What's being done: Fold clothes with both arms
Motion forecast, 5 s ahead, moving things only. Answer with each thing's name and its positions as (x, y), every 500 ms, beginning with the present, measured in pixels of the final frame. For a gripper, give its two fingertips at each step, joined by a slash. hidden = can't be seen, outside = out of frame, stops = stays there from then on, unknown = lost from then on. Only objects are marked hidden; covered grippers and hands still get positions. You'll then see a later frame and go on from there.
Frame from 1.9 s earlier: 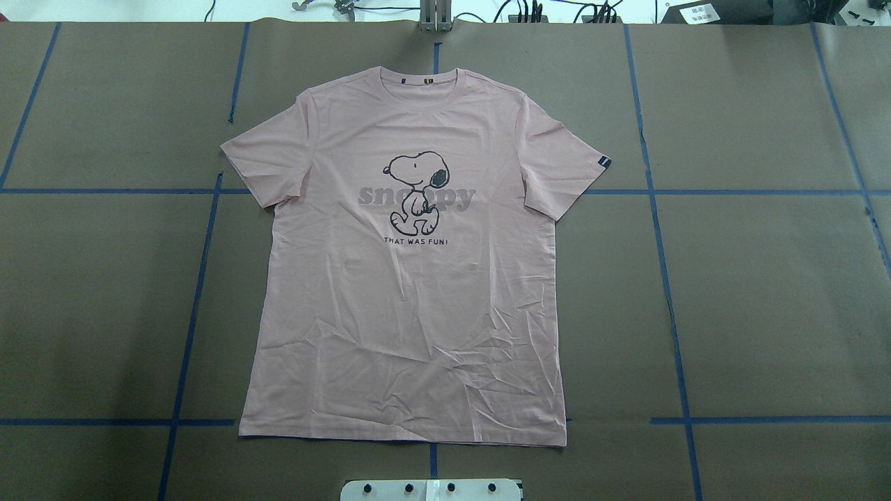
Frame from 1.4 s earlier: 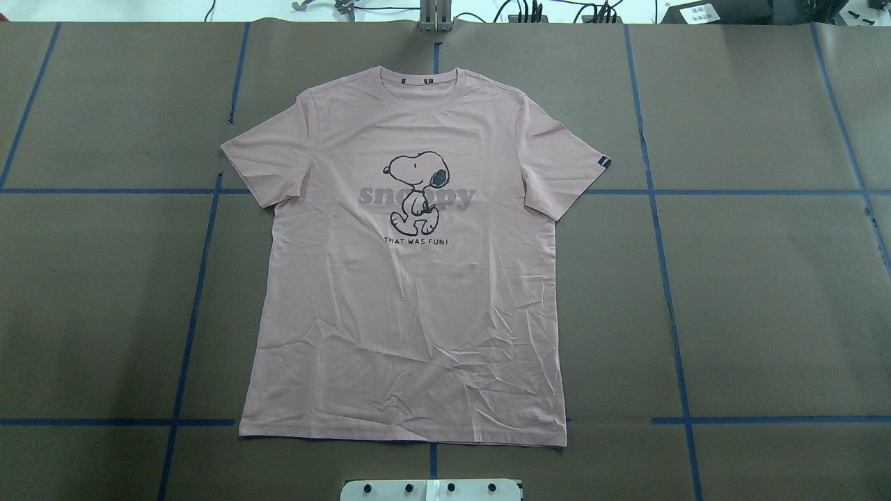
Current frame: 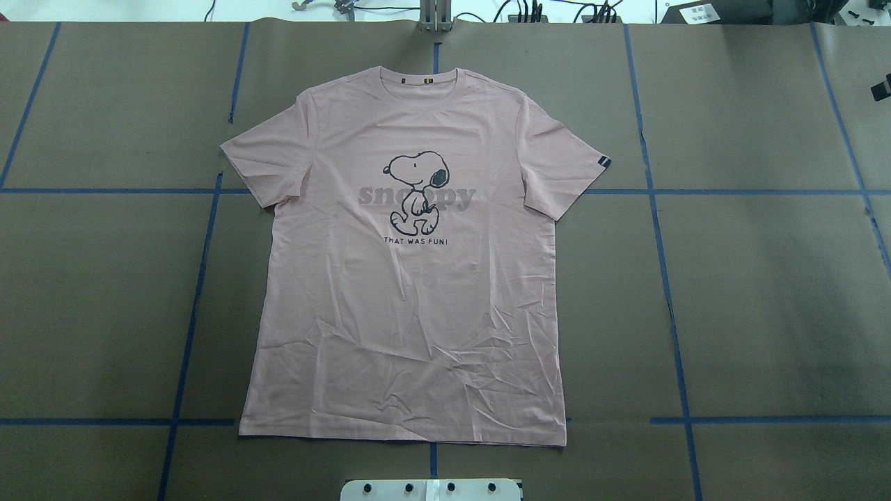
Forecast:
robot's left gripper: outside outside (4, 31)/(45, 57) (35, 48)/(74, 70) stops
robot's right gripper: (875, 92)/outside (813, 47)/(866, 41) (697, 41)/(750, 46) (618, 100)/(656, 103) (601, 136)/(630, 138) (595, 151)/(623, 151) (594, 154)/(621, 155) (590, 158)/(617, 159) (593, 158)/(605, 159) (587, 149)/(588, 149) (535, 126)/(536, 126)

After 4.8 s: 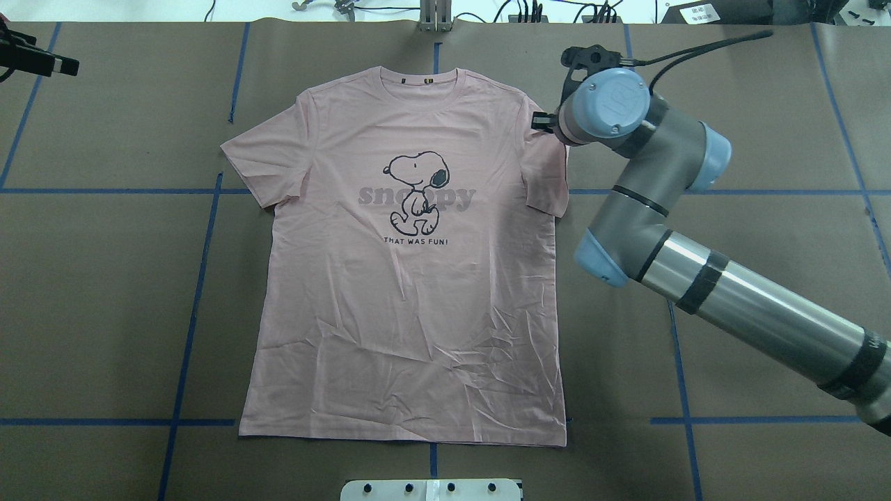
robot's left gripper: (38, 46)/(77, 68) (38, 46)/(77, 68) (38, 47)/(77, 69) (55, 57)/(93, 77) (137, 88)/(178, 96) (186, 106)/(220, 108) (209, 125)/(237, 128) (215, 138)/(241, 140) (221, 144)/(241, 146) (232, 145)/(233, 145) (247, 131)/(248, 131)
robot's right gripper: (561, 132)/(562, 132) (504, 127)/(505, 128) (493, 136)/(495, 136) (479, 116)/(516, 120) (548, 73)/(600, 72) (652, 63)/(704, 58) (659, 64)/(712, 59) stops

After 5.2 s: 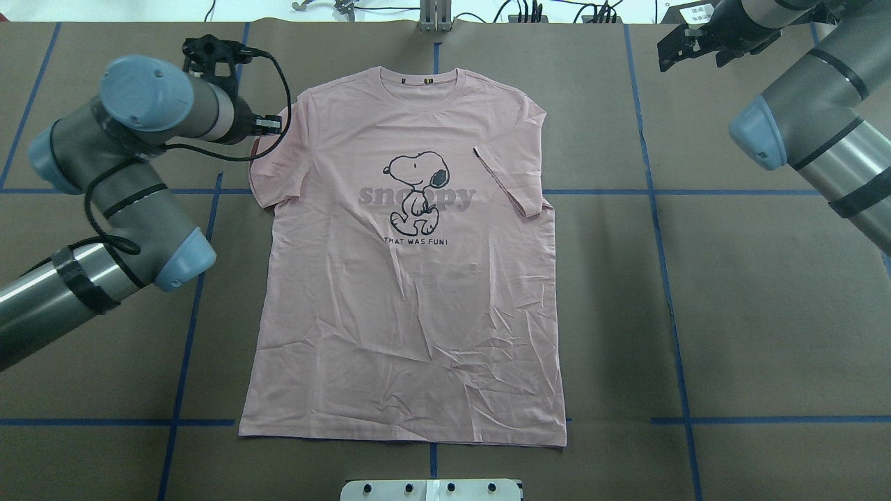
robot's left gripper: (265, 130)/(266, 130) (335, 140)/(336, 140) (341, 140)/(356, 140) (319, 144)/(370, 147) (279, 177)/(335, 180) (269, 280)/(324, 281) (247, 368)/(301, 368) (242, 404)/(278, 403) (241, 412)/(272, 411) (237, 413)/(268, 412) (240, 420)/(269, 420)
robot's right gripper: (662, 66)/(715, 61) (662, 66)/(715, 61) (659, 68)/(711, 63) (622, 84)/(674, 85) (558, 194)/(613, 205) (526, 340)/(582, 351) (526, 388)/(581, 399) stops

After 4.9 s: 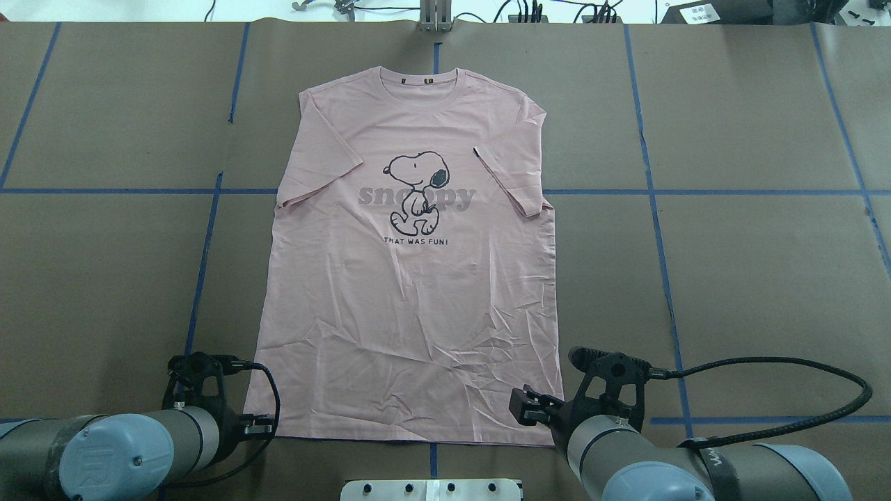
pink Snoopy T-shirt: (411, 262) (411, 262) (411, 262) (411, 262) (412, 262) (412, 262) (412, 262) (412, 262) (414, 262) (417, 255) (421, 240)
robot's left gripper: (240, 419)/(269, 419) (242, 427)/(270, 427) (244, 427)/(269, 427) (257, 426)/(258, 426) (262, 427)/(263, 427) (265, 427)/(266, 427) (265, 427)/(266, 427) (266, 427)/(267, 427) (270, 427)/(271, 427) (262, 438)/(263, 438) (246, 375)/(247, 376)
robot's right gripper: (527, 391)/(582, 402) (527, 391)/(582, 402) (527, 391)/(582, 402) (528, 393)/(581, 403) (533, 417)/(575, 427) (543, 431)/(573, 438) (547, 433)/(571, 438) (557, 434)/(562, 435) (559, 428)/(560, 428) (576, 412)/(578, 413) (632, 393)/(634, 394)

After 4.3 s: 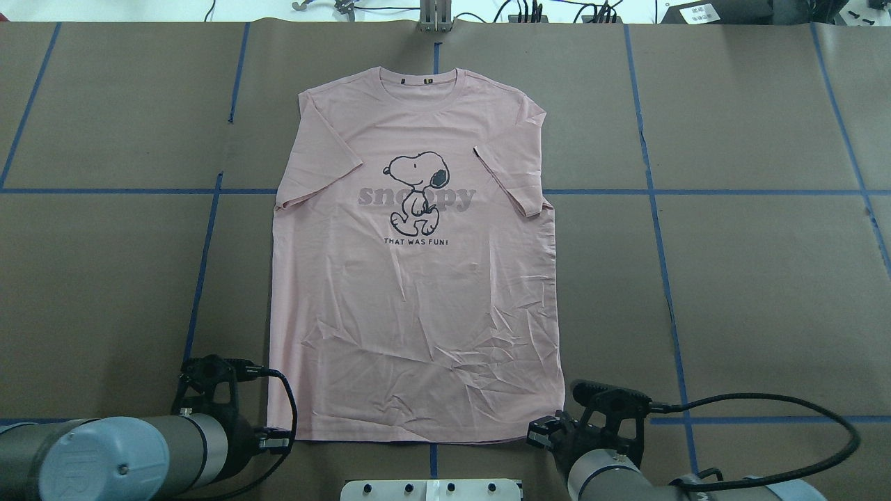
pink Snoopy T-shirt: (415, 262) (419, 247) (423, 233) (425, 216) (425, 211) (424, 207) stops
robot's left gripper: (274, 431)/(275, 431) (246, 418)/(247, 418) (256, 299)/(257, 299) (269, 175)/(270, 175) (285, 142)/(286, 142) (282, 141)/(283, 141) (282, 144)/(283, 144) (271, 139)/(297, 145) (228, 160)/(275, 174) (244, 234)/(276, 236) (267, 273)/(296, 275)
robot's right gripper: (560, 417)/(561, 417) (619, 408)/(621, 408) (613, 334)/(615, 334) (582, 186)/(584, 186) (557, 123)/(559, 123) (549, 121)/(550, 121) (550, 127)/(551, 127) (540, 126)/(559, 128) (556, 113)/(604, 112) (570, 113)/(618, 110) (573, 115)/(621, 113)

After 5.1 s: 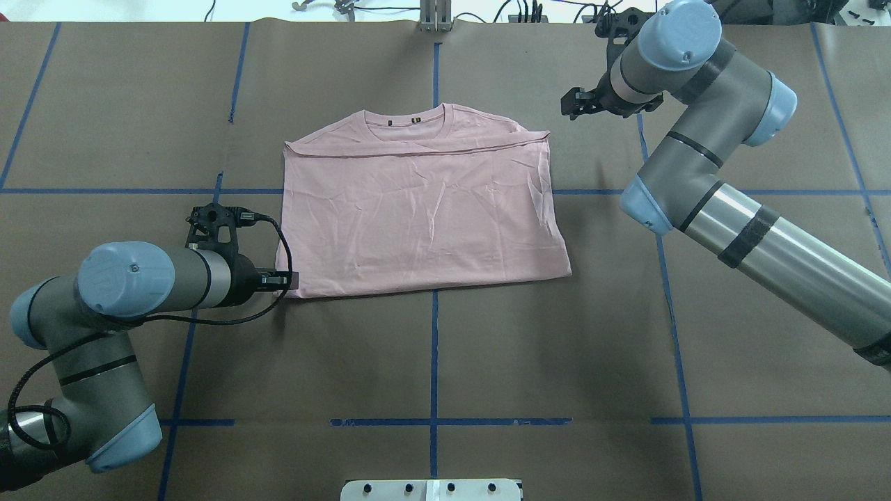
pink Snoopy T-shirt: (422, 203) (418, 203) (415, 202) (396, 194) (363, 168) (342, 153) (336, 150) stops
robot's left gripper: (268, 277)/(297, 278) (279, 290)/(295, 291) (285, 290)/(286, 290) (240, 209)/(241, 209) (222, 102)/(223, 102) (201, 71)/(207, 74) (201, 73)/(238, 91) stops
robot's right gripper: (573, 115)/(621, 113) (574, 116)/(622, 114) (575, 116)/(623, 114) (576, 117)/(624, 115) (575, 117)/(623, 115) (561, 116)/(609, 117) (492, 113)/(537, 124) (442, 128)/(473, 136) (436, 144)/(464, 149) (432, 145)/(456, 150) (434, 148)/(457, 152)

